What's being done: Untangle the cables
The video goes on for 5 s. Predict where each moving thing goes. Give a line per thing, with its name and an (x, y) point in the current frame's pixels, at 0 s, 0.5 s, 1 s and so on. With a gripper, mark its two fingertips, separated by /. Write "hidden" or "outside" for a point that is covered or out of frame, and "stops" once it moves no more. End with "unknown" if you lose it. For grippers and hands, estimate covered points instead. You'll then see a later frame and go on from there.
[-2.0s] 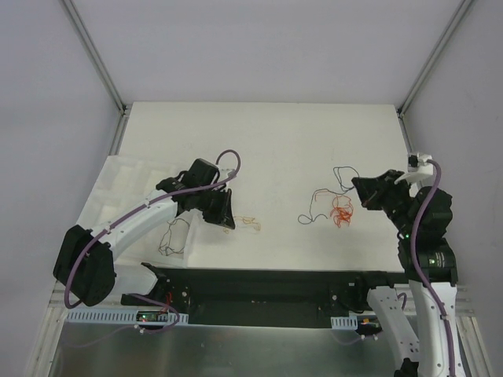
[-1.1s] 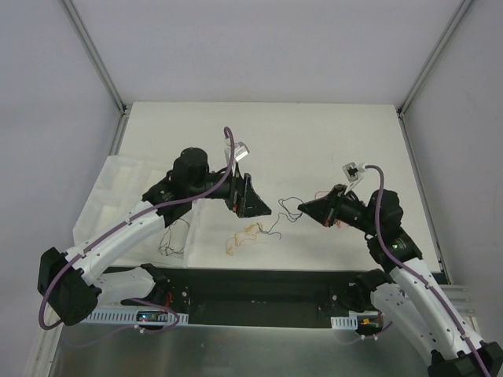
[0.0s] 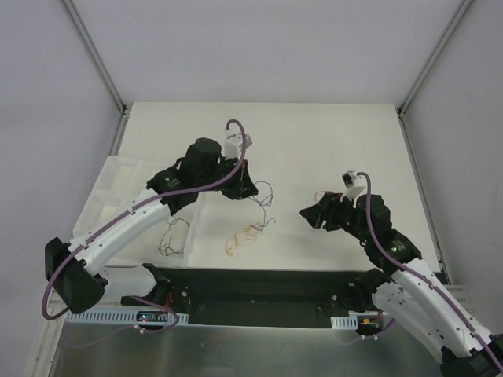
dark blue cable: (263, 206) (171, 154) (166, 173) (161, 174) (151, 178) (150, 180) (156, 183) stops
robot's left gripper: (257, 189)/(257, 189) (160, 136)/(160, 136) (147, 156)/(147, 156) (147, 146)/(147, 146) (143, 146)/(143, 146) (141, 171)/(152, 160) (179, 163)/(192, 154) (228, 220)/(239, 221) (234, 237)/(238, 238) stops
robot's right gripper: (301, 211)/(313, 210) (312, 211)/(326, 211) (315, 214)/(329, 213) (311, 219)/(326, 218) (308, 219)/(322, 218) (309, 220)/(324, 220) (297, 222)/(311, 222) (271, 232)/(282, 232) (259, 239)/(269, 240) (246, 235)/(254, 240) (249, 238)/(249, 239)

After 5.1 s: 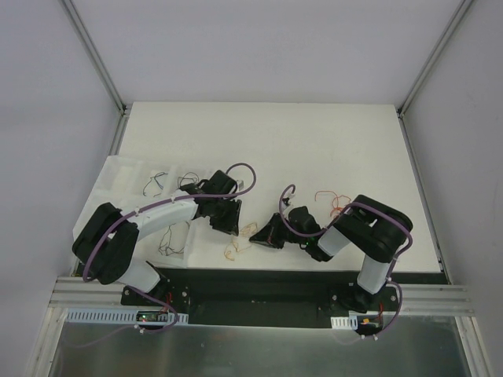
yellow cable: (240, 240) (246, 242) (252, 239) (257, 231) (264, 215) (269, 213) (266, 223) (260, 235) (258, 236) stops
robot's left gripper: (233, 233)/(238, 233) (238, 233)/(246, 235) (252, 233)/(260, 237) (257, 239)/(257, 239) (230, 205)/(230, 205) (222, 202)/(222, 202) (247, 225)/(247, 226) (258, 223)/(266, 224) (239, 225)/(262, 230) (243, 227)/(264, 240) (247, 219)/(261, 234)
robot's right gripper: (249, 238)/(249, 238) (254, 238)/(254, 238) (258, 235)/(258, 235) (269, 232)/(269, 232) (312, 224)/(312, 224) (338, 224)/(338, 224) (295, 240)/(295, 240) (278, 237)/(279, 237) (279, 237)/(291, 237) (290, 231)/(303, 230) (291, 233)/(306, 233)

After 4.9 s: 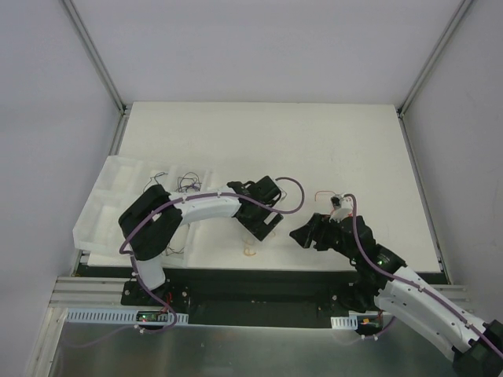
yellow cable: (255, 239) (254, 236) (252, 228) (184, 193) (116, 196) (134, 209) (146, 216) (146, 216) (144, 208) (153, 168) (155, 173)
robot's left gripper: (244, 221)/(262, 238) (256, 223)/(257, 224) (248, 213)/(248, 213) (164, 178)/(164, 178) (125, 208)/(125, 208) (147, 223)/(147, 223) (147, 227)/(147, 227) (122, 206)/(122, 206) (126, 201)/(126, 201) (153, 165)/(153, 165) (156, 178)/(156, 178)
robot's right gripper: (291, 233)/(306, 233) (291, 235)/(306, 235) (292, 234)/(307, 234) (292, 235)/(307, 235) (293, 233)/(308, 233) (294, 233)/(309, 233) (294, 233)/(309, 232) (293, 236)/(307, 235) (292, 236)/(306, 234) (291, 236)/(305, 234) (227, 206)/(240, 192)

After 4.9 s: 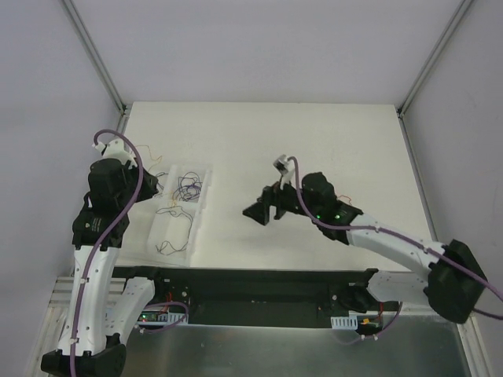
yellow cable: (155, 173) (153, 173) (152, 173) (138, 171) (110, 162) (92, 137) (74, 128) (104, 144) (117, 149) (118, 148) (105, 138)
black cable: (174, 229) (174, 229) (174, 229) (174, 229) (173, 224) (169, 213) (171, 215) (171, 223) (172, 224) (172, 224) (170, 220)
robot's left gripper: (156, 178)/(156, 178) (152, 179)/(152, 179) (150, 180)/(150, 180) (128, 174)/(128, 174) (101, 160)/(101, 160) (97, 137)/(97, 137) (69, 121)/(69, 121) (119, 148)/(119, 148) (120, 150)/(120, 150) (122, 149)/(122, 149) (110, 125)/(110, 125)
robot's right gripper: (243, 212)/(257, 200) (181, 204)/(189, 190) (168, 210)/(172, 203) (177, 207)/(177, 207) (182, 213)/(182, 213) (183, 214)/(183, 214) (183, 212)/(183, 212) (184, 208)/(192, 196) (175, 199)/(183, 186) (167, 199)/(171, 192) (169, 207)/(169, 207)

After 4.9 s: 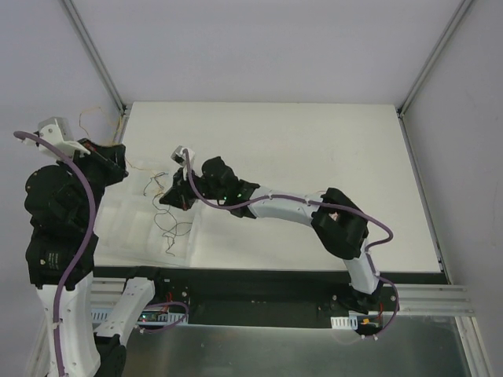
yellow cable: (118, 145) (59, 111) (59, 109) (59, 107) (107, 165) (120, 197) (123, 207) (137, 217) (150, 223) (157, 225) (156, 224)
black cable: (171, 223) (170, 212) (168, 220) (167, 229) (170, 224) (178, 222) (179, 223) (179, 222) (184, 222) (189, 224) (193, 221)
translucent white compartment tray: (145, 210) (145, 210) (145, 210) (145, 210) (145, 210) (145, 210) (145, 210) (147, 211) (151, 212) (156, 212) (156, 212)
robot's left gripper: (122, 143)/(122, 143) (63, 99)/(63, 99) outside (37, 81)/(37, 81) (85, 150)/(85, 150) (111, 187)/(111, 187) (115, 202)/(115, 202) (147, 217)/(147, 217) (164, 223)/(164, 223) (148, 230)/(168, 212) (141, 209)/(164, 193)
robot's right gripper: (161, 200)/(161, 200) (181, 211)/(181, 211) (182, 208)/(182, 208) (180, 207)/(180, 207) (178, 201)/(178, 201) (183, 201)/(183, 201) (188, 193)/(188, 193) (190, 194)/(190, 194) (191, 197)/(191, 197) (188, 201)/(188, 201) (199, 191)/(199, 191)

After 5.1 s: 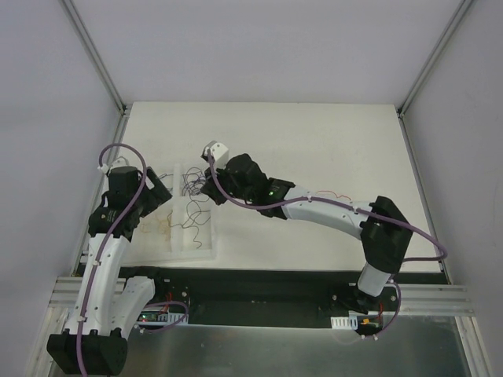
orange-red cable: (340, 209) (340, 209) (340, 209) (340, 209) (340, 209) (339, 209) (331, 212) (298, 227) (290, 222) (288, 213) (288, 207)
robot's left gripper: (145, 207)/(168, 192) (160, 197)/(183, 187) (144, 180)/(171, 171) (144, 156)/(169, 145) (165, 133)/(187, 122) (221, 153)/(236, 148) (262, 184)/(273, 181) (271, 195)/(280, 195) (278, 204)/(285, 215) (279, 205)/(285, 226) (289, 207)/(295, 222)
robot's right gripper: (201, 189)/(201, 189) (206, 190)/(206, 190) (192, 204)/(192, 204) (194, 216)/(203, 209) (213, 207)/(230, 195) (329, 195)/(352, 204) (324, 209)/(324, 209) (293, 210)/(293, 210) (286, 200)/(286, 200) (285, 190)/(285, 190) (288, 187)/(288, 187)

